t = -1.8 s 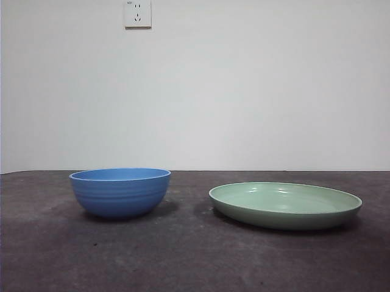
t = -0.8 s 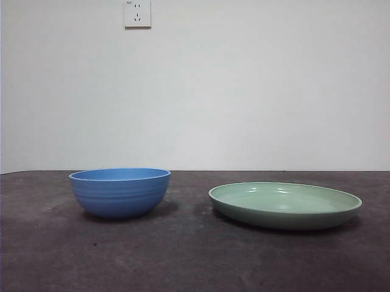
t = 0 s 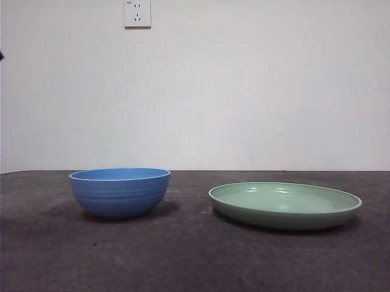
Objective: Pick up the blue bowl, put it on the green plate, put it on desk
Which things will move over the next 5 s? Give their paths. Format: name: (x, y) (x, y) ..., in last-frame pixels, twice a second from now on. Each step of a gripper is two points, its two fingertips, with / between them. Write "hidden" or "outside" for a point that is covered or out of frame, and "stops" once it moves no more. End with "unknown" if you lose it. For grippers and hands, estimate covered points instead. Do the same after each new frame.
blue bowl: (120, 193) (120, 193) (120, 193) (120, 193) (120, 193) (120, 193) (120, 193) (120, 193) (119, 192) (120, 186) (141, 151)
left gripper: (1, 60)/(3, 57) (17, 61)/(21, 57) (12, 69)/(32, 46) (4, 80)/(42, 32) (15, 69)/(56, 26) (37, 84)/(82, 55) (56, 134)/(102, 118) (63, 177)/(105, 169) (70, 187)/(94, 184) (80, 178)/(86, 178) (100, 143)/(106, 142)
right gripper: outside (380, 44)/(383, 49) (375, 36)/(386, 56) (369, 26)/(389, 66) (368, 25)/(389, 65) (367, 25)/(389, 65) (367, 25)/(389, 65) (366, 24)/(389, 64) stops

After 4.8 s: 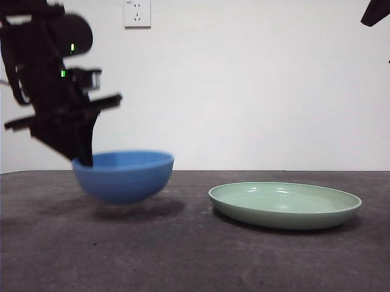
blue bowl: (123, 176) (171, 108) (224, 115) (275, 160) (277, 186) (278, 187) (280, 188) stops
left gripper: (83, 167)/(90, 167) (128, 102)/(135, 101) (181, 114)/(187, 111) (229, 155)/(235, 153) (232, 182)/(237, 180) (227, 168)/(238, 164) (217, 132)/(239, 125) (187, 49)/(210, 45) (138, 5)/(157, 0) (101, 20)/(118, 0) (83, 36)/(101, 0)

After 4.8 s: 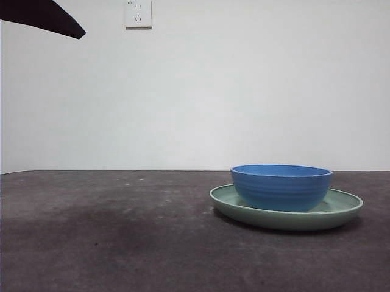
blue bowl: (281, 189) (281, 189) (281, 189) (281, 189) (281, 189) (283, 189) (255, 122) (204, 131) (178, 175) (177, 189) (177, 189)
green plate: (285, 206) (285, 206) (285, 206) (285, 206) (285, 206) (288, 207) (255, 140) (203, 149) (178, 192) (176, 206) (176, 206)
left gripper: (83, 36)/(101, 0) (83, 36)/(101, 0) (83, 36)/(101, 0) (83, 36)/(101, 0) (83, 35)/(101, 0) (83, 35)/(100, 0) (82, 37)/(98, 0) (81, 38)/(97, 0) (77, 41)/(94, 2) stops
right gripper: outside outside outside (358, 129)/(388, 143) (336, 193)/(364, 205) (342, 202)/(349, 204) (310, 138)/(317, 140) (260, 143)/(266, 145) (237, 182)/(243, 184) (234, 178)/(262, 189) (278, 53)/(307, 70)

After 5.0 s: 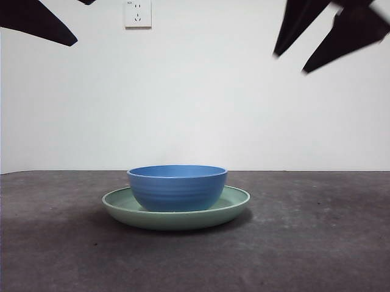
left gripper: (74, 43)/(92, 2) (74, 43)/(92, 2) (74, 43)/(92, 2) (74, 43)/(92, 3) (78, 34)/(89, 12) (82, 26)/(87, 19) (80, 17)/(85, 10) outside outside outside outside
right gripper: (276, 55)/(305, 72) (314, 3)/(335, 25) (326, 0)/(347, 30) (326, 0)/(347, 30) (330, 3)/(343, 20) (334, 5)/(339, 12) stops

